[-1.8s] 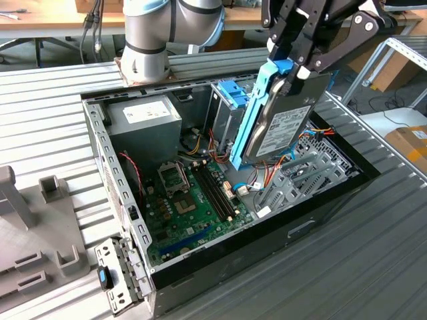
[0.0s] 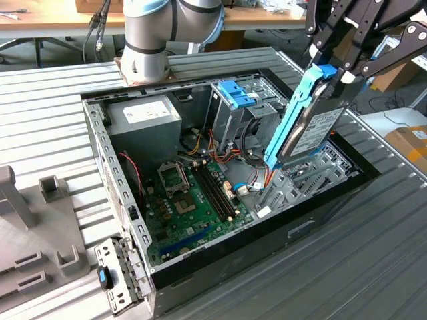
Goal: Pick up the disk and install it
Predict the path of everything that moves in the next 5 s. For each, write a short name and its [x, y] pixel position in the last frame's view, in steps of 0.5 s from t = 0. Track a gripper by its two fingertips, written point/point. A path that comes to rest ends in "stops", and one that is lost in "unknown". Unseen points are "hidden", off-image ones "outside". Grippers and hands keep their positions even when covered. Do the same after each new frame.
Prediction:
hard disk in blue caddy: [318, 116] [323, 114] [328, 113] [333, 111] [339, 110] [341, 111] [341, 114] [342, 117] [342, 120] [341, 123] [339, 126]
gripper: [314, 82]/[330, 96] [317, 82]/[333, 95] [329, 80]/[345, 93] [341, 78]/[357, 91] [345, 77]/[361, 89] [348, 80]/[364, 93] [350, 87]/[366, 100] [347, 86]/[363, 99] [346, 90]/[361, 103] [343, 95]/[357, 108] [340, 99]/[354, 112]

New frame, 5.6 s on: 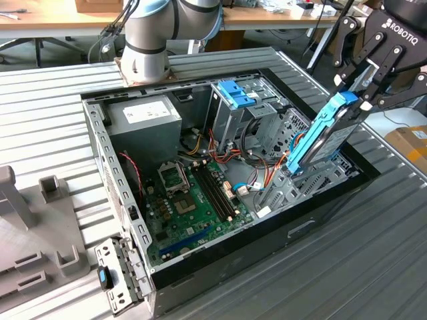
hard disk in blue caddy: [334, 131] [333, 133] [332, 134] [330, 135] [329, 137] [328, 138] [327, 139] [325, 141] [322, 145] [318, 151] [314, 155]
gripper: [337, 104]/[351, 117] [334, 106]/[347, 119] [332, 108]/[346, 121] [332, 108]/[345, 122] [331, 110]/[344, 123] [331, 111]/[344, 124] [330, 113]/[342, 126] [328, 115]/[340, 128] [325, 119]/[337, 132] [321, 126]/[333, 139] [318, 130]/[329, 142]

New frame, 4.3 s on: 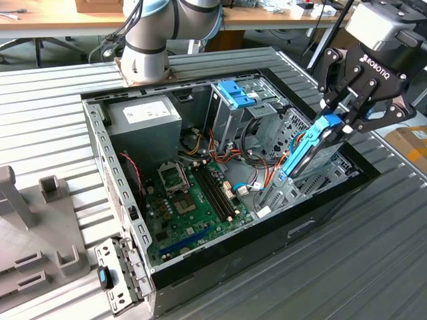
hard disk in blue caddy: [319, 149] [316, 153] [312, 157] [309, 162] [309, 162] [309, 162] [309, 162] [305, 166] [302, 171] [298, 175] [295, 180]
gripper: [322, 124]/[334, 136] [319, 128]/[331, 141] [316, 132]/[328, 144] [312, 138]/[323, 150] [312, 138]/[323, 151] [312, 138]/[323, 151] [312, 138]/[323, 151] [310, 135]/[326, 153] [307, 128]/[333, 157] stops

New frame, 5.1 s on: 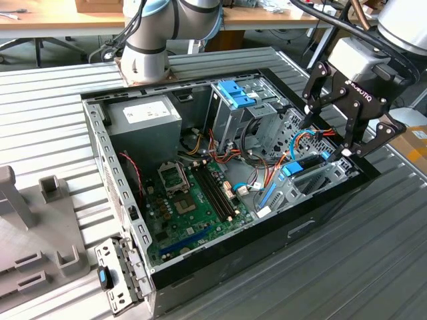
gripper: [307, 128]/[333, 157] [307, 128]/[333, 157] [308, 128]/[333, 157] [308, 128]/[334, 157] [308, 128]/[334, 157] [310, 132]/[330, 155] [313, 138]/[324, 150] [316, 139]/[324, 148] [325, 135]/[333, 144] [330, 133]/[338, 141] [333, 131]/[341, 139]

